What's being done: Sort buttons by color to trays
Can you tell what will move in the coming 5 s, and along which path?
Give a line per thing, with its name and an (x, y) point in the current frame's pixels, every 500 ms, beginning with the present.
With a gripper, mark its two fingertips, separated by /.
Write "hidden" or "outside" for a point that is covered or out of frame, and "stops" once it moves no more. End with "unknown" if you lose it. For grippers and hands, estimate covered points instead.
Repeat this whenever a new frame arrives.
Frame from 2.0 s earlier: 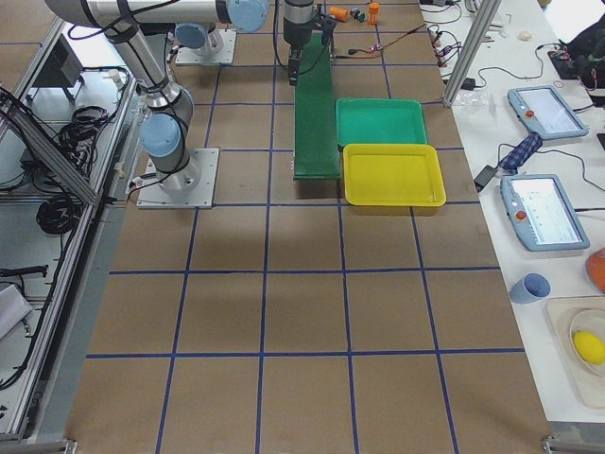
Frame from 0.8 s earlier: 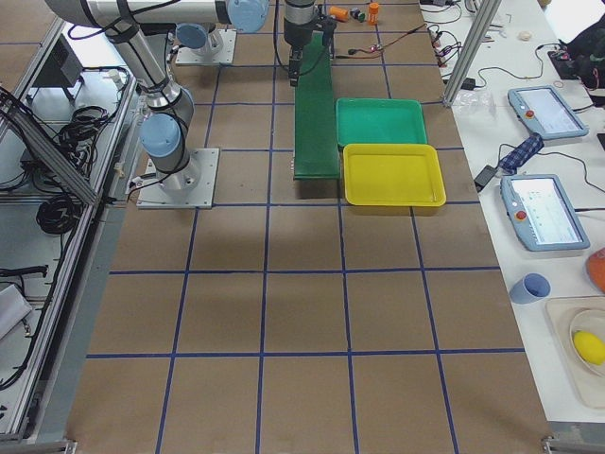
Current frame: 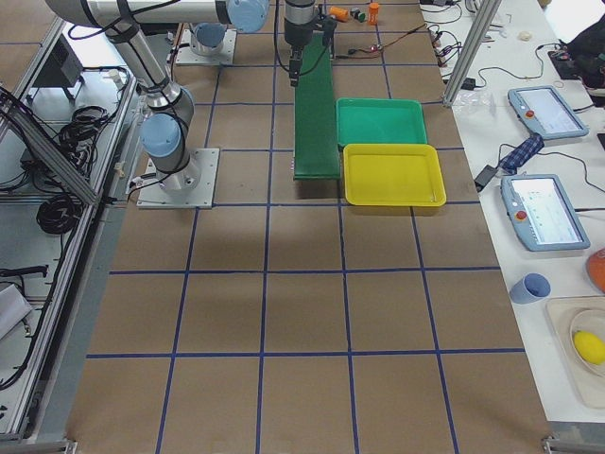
plain orange cylinder: (338, 13) (338, 13) (338, 13) (338, 13) (338, 13) (337, 14) (335, 15) (329, 21) (319, 31) (309, 40) (307, 45)
robot's left gripper: outside outside (342, 0)/(338, 9) (339, 8)/(334, 16) (338, 15)/(334, 21) (339, 13)/(336, 17) (342, 11)/(336, 15) (330, 27)/(319, 28) (321, 36)/(310, 36) (321, 38)/(304, 38) (332, 20)/(312, 22)
robot's right gripper: (298, 67)/(294, 86) (297, 68)/(293, 86) (297, 69)/(294, 87) (296, 70)/(292, 88) (293, 71)/(289, 90) (292, 70)/(289, 89) (293, 69)/(289, 88) (293, 67)/(289, 86) (291, 63)/(287, 81) (291, 62)/(287, 81) (287, 60)/(283, 79)

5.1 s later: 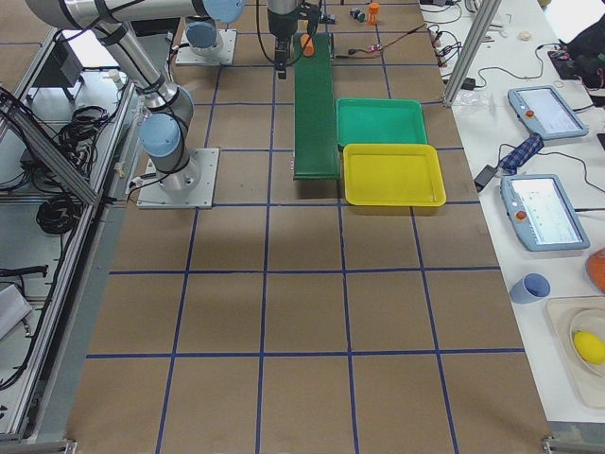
plain orange cylinder: (307, 45) (311, 47) (314, 49) (314, 51) (313, 54) (312, 56) (312, 59) (312, 61) (312, 64) (312, 67) (312, 70)
orange cylinder with white print: (373, 13) (373, 13) (373, 13) (373, 13) (373, 13) (373, 13) (358, 11) (341, 9) (326, 21) (314, 32) (313, 36)
robot's left gripper: (337, 12)/(317, 14) outside outside (380, 1)/(365, 4) (379, 10)/(364, 12) (375, 14)/(366, 16) (369, 9)/(362, 9) (340, 10)/(332, 11) (322, 27)/(314, 29) (314, 31)/(306, 33) (320, 24)/(305, 28)

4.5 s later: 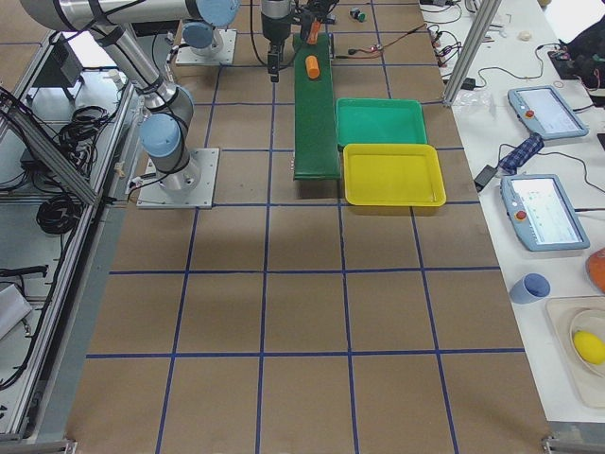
plain orange cylinder: (312, 67) (312, 70) (313, 73) (313, 76) (313, 78) (313, 81) (313, 84) (313, 86) (313, 89) (313, 92) (313, 95)
orange cylinder with white print: (314, 32) (313, 35) (312, 38) (311, 41) (311, 44) (311, 47) (311, 49) (312, 52) (312, 54) (312, 57) (312, 60)
green push button: (357, 15) (357, 15) (357, 15) (357, 15) (357, 15) (357, 15) (357, 12) (357, 10) (347, 13) (326, 22) (316, 30)
robot's left gripper: (315, 30)/(306, 33) (319, 26)/(305, 30) outside/(316, 1) outside outside (360, 5)/(348, 8) (357, 16)/(347, 18) (354, 18)/(349, 19) (347, 10)/(344, 11) (322, 17)/(321, 21) (309, 35)/(309, 40)

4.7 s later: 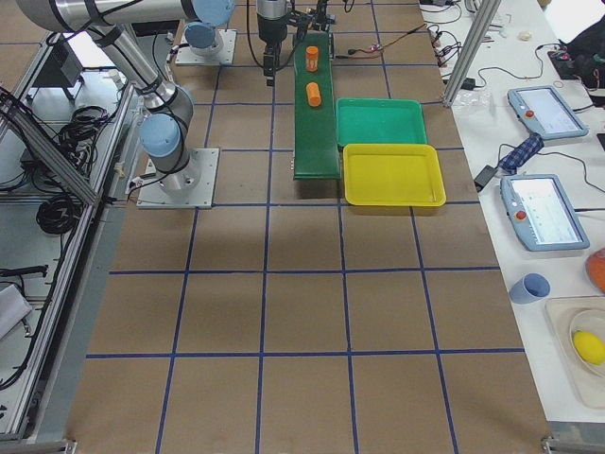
plain orange cylinder: (313, 94) (313, 97) (314, 100) (314, 103) (314, 106) (314, 109) (314, 113) (315, 116) (315, 120) (315, 124) (315, 128)
orange cylinder with white print: (312, 59) (312, 61) (312, 64) (312, 66) (313, 69) (313, 72) (313, 75) (313, 78) (313, 82) (313, 85) (313, 88)
green push button: (317, 26) (315, 33) (313, 40) (312, 46) (313, 49) (313, 51) (313, 54) (313, 57) (313, 59) (313, 62) (313, 65)
green push button: (327, 19) (327, 19) (327, 19) (327, 19) (327, 19) (328, 17) (330, 13) (330, 13) (324, 24) (319, 35) (316, 42)
robot's left gripper: (315, 26)/(315, 30) (307, 39)/(307, 44) (312, 30)/(314, 40) (328, 4)/(329, 13) (331, 6)/(330, 13) (330, 16)/(328, 23) (330, 22)/(329, 25) (333, 17)/(332, 20) (320, 33)/(320, 37) (315, 41)/(315, 46) (321, 24)/(322, 33)

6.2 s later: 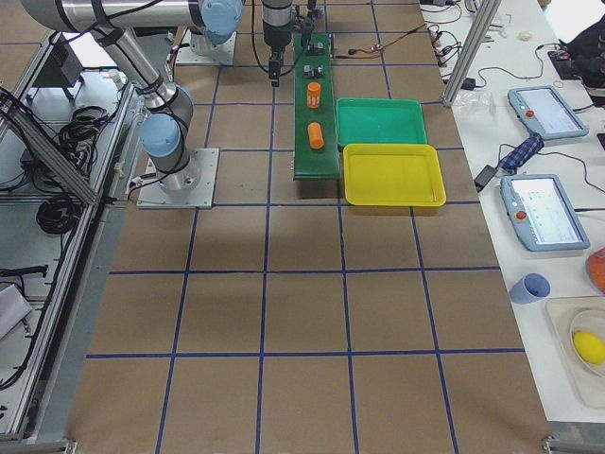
plain orange cylinder: (316, 135) (316, 139) (316, 143) (316, 147) (316, 151) (316, 154) (317, 158) (317, 162) (320, 175) (323, 188) (326, 199)
orange cylinder with white print: (314, 95) (314, 98) (314, 102) (314, 105) (314, 108) (314, 111) (315, 115) (315, 118) (315, 121) (315, 125) (315, 128)
green push button: (314, 71) (314, 74) (314, 78) (314, 80) (314, 83) (314, 86) (315, 89) (315, 92) (315, 94) (315, 97) (321, 99)
green push button: (315, 49) (315, 52) (315, 55) (315, 58) (315, 60) (315, 62) (316, 65) (316, 67) hidden hidden hidden
robot's left gripper: (311, 14)/(308, 21) (312, 15)/(310, 22) (311, 18)/(314, 25) (310, 16)/(316, 23) (305, 15)/(316, 22) (304, 19)/(317, 24) (309, 24)/(315, 26) (313, 17)/(318, 19) (316, 24)/(317, 28) (315, 38)/(313, 41) (315, 41)/(313, 44)
robot's right gripper: (281, 67)/(276, 86) (288, 71)/(284, 90) (292, 71)/(289, 90) (291, 69)/(289, 87) (291, 69)/(289, 87) (294, 68)/(294, 86) (301, 65)/(300, 82) (312, 73)/(310, 89) (314, 81)/(313, 97) (316, 89)/(314, 104) (317, 98)/(316, 104)

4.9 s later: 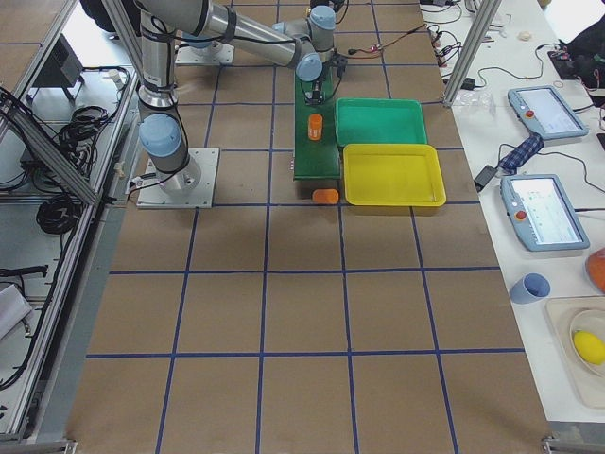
plain orange cylinder: (325, 197) (327, 203) (328, 209) stops
orange cylinder with white print: (315, 127) (315, 131) (316, 134) (316, 138) (316, 142) (316, 146) (316, 150) (316, 154) (317, 159) (317, 173) (317, 187)
green push button: (316, 98) (335, 101) (354, 103) (368, 109) (367, 120) (367, 132) stops
green push button: hidden hidden hidden (317, 84) (317, 87) (317, 90) (317, 94) (317, 97) (320, 99) (335, 97) (349, 96)
robot's left gripper: (315, 40)/(313, 43) (315, 43)/(314, 46) (317, 30)/(316, 39) (324, 6)/(323, 15) (328, 1)/(325, 10) (322, 6)/(321, 14) (318, 9)/(318, 17) (317, 15)/(317, 19) (322, 11)/(322, 14) (323, 21)/(323, 24) (313, 34)/(313, 37)
robot's right gripper: (316, 97)/(315, 105) (327, 95)/(326, 101) (360, 93)/(359, 101) (370, 110)/(370, 117) (369, 118)/(368, 130) (354, 101)/(351, 118) (328, 92)/(325, 108) (325, 91)/(323, 108) (322, 94)/(320, 110) (323, 99)/(323, 107) (344, 91)/(344, 99)

